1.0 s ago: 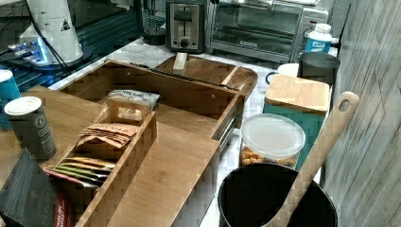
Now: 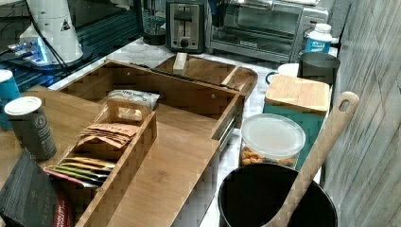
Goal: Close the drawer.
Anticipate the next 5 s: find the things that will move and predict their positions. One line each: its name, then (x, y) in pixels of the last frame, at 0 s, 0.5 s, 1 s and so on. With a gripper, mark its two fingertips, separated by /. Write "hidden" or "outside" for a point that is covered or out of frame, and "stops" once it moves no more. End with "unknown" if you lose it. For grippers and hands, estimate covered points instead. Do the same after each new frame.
wooden drawer with black handle: (157, 105) (157, 105) (157, 105) (157, 105) (157, 105) (155, 107) (145, 115) (122, 139) (115, 146) (113, 149) (110, 151)
silver snack bag: (133, 103) (133, 103) (133, 103) (133, 103) (133, 103) (131, 104) (122, 111) hidden hidden hidden hidden
black robot gripper: (216, 27)/(219, 26) (212, 42)/(216, 41) (209, 58)/(213, 56) (199, 69)/(202, 67) (188, 80)/(192, 78) (184, 83)/(188, 81) (174, 90)/(178, 88) (159, 111)/(163, 108) (154, 115)/(158, 113) (151, 116)/(155, 114) (148, 117)/(152, 115)

